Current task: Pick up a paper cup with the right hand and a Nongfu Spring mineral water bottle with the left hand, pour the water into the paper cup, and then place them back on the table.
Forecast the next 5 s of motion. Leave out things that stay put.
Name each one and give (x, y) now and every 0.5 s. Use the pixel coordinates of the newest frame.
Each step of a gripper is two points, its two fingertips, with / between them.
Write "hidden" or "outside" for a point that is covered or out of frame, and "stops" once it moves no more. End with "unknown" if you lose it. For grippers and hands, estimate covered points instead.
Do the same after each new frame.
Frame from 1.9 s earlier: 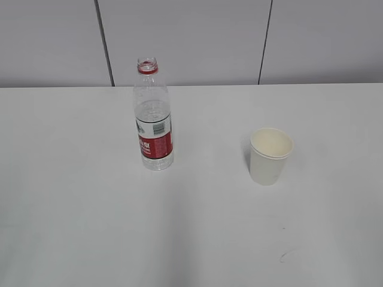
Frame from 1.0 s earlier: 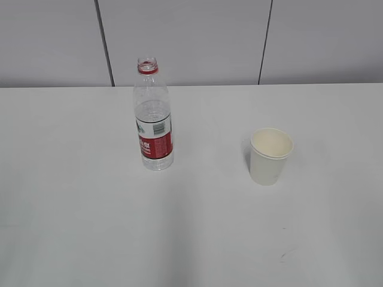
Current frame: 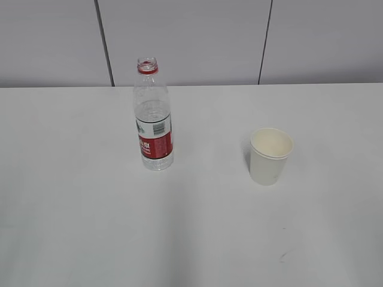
robot's left gripper: outside outside outside outside outside outside/(18, 107) (25, 121)/(54, 129) (50, 133)/(76, 143) (54, 139)/(79, 149) (60, 141)/(84, 151) (61, 138)/(86, 147)
robot's right gripper: outside outside outside outside outside (346, 124)/(382, 110) (310, 155)/(339, 141) (290, 169)/(315, 154) (276, 181)/(302, 164) (262, 174)/(283, 154) (257, 169)/(277, 150)

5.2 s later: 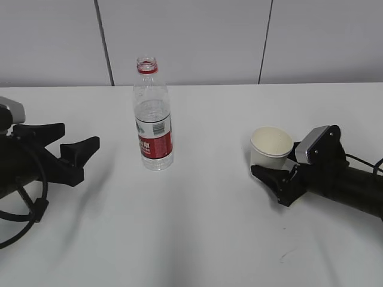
clear water bottle with red label: (153, 117) (153, 117) (153, 117) (152, 117) (150, 114) (149, 114) (147, 101) (144, 88) (143, 81) stops
white paper cup: (270, 155) (270, 154) (270, 154) (270, 155) (268, 157) (264, 154) (248, 152) (232, 149) (218, 147) (209, 147) (200, 145)
robot's left gripper: (67, 132)/(91, 142) (95, 130)/(115, 141) (135, 130)/(155, 144) (143, 126)/(163, 139) (146, 131)/(161, 140) (148, 131)/(158, 138) (142, 111)/(152, 120) (132, 99)/(141, 111) (131, 88)/(140, 102) (132, 88)/(139, 103) (129, 84)/(136, 99)
robot's right gripper: (256, 168)/(274, 150) (257, 167)/(272, 151) (257, 167)/(272, 151) (257, 167)/(272, 151) (255, 169)/(270, 153) (251, 167)/(265, 150) (229, 167)/(242, 148) (222, 155)/(235, 139) (209, 157)/(220, 139) (204, 154)/(216, 136) (193, 159)/(203, 140)

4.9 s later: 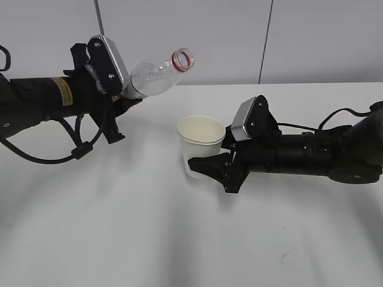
clear water bottle with red label: (144, 83) (143, 87) (144, 84) (145, 87) (146, 89) (147, 91) (147, 92) (147, 92) (146, 92) (146, 90) (147, 87)
white paper cup: (201, 146) (199, 140) (196, 141) (196, 142) (196, 147) (196, 152) (196, 155) (196, 157) (196, 160) stops
robot's left gripper: (130, 82)/(137, 98) (129, 85)/(134, 101) (132, 78)/(136, 95) (133, 78)/(135, 95) (132, 77)/(134, 93) (132, 76)/(133, 93) (133, 76)/(132, 93) (132, 74)/(130, 91) (131, 71)/(130, 88) (131, 71)/(130, 87) (133, 66)/(132, 83)
robot's right gripper: (193, 161)/(203, 141) (190, 152)/(200, 132) (189, 155)/(198, 136) (189, 157)/(198, 137) (191, 162)/(199, 142) (191, 168)/(199, 148) (191, 173)/(198, 152) (191, 173)/(198, 153) (192, 176)/(198, 155) stops

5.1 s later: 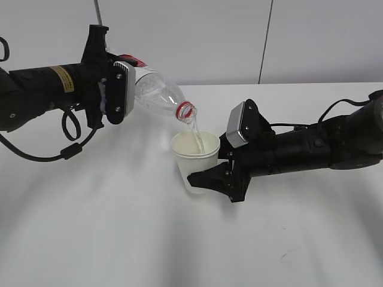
clear water bottle with red label: (147, 87) (148, 87) (148, 87) (148, 86) (143, 81) (131, 78) (136, 79) (144, 96) (153, 115) (156, 117) (156, 117)
white paper cup: (196, 162) (196, 162) (196, 163) (196, 162) (196, 150) (203, 122) (225, 94) (229, 106) (230, 125) (229, 128) (229, 128)
robot's left gripper: (133, 66)/(132, 83) (134, 66)/(133, 82) (136, 65)/(134, 82) (136, 65)/(135, 81) (130, 69)/(131, 86) (117, 82)/(127, 95) (132, 96)/(144, 103) (147, 121)/(157, 127) (153, 133)/(163, 139) (144, 142)/(162, 154) (82, 133)/(107, 142)
robot's right gripper: (192, 177)/(198, 156) (192, 177)/(198, 156) (192, 177)/(198, 156) (192, 178)/(198, 156) (192, 171)/(197, 149) (194, 136)/(206, 117) (213, 101)/(231, 89) (219, 120)/(237, 110) (219, 134)/(236, 123) (221, 143)/(244, 129) (266, 144)/(293, 138)

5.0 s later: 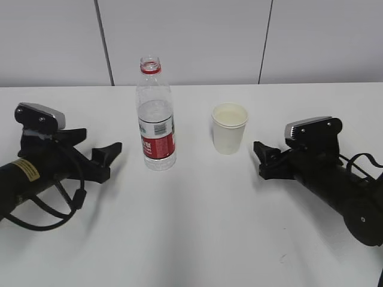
robot's left gripper: (89, 136)/(114, 146) (26, 128)/(55, 133) (10, 132)/(35, 135) outside outside outside stops
robot's right gripper: (260, 146)/(287, 139) (301, 122)/(330, 122) (319, 124)/(351, 121) (327, 101)/(360, 97) (363, 147)/outside outside outside outside outside stops

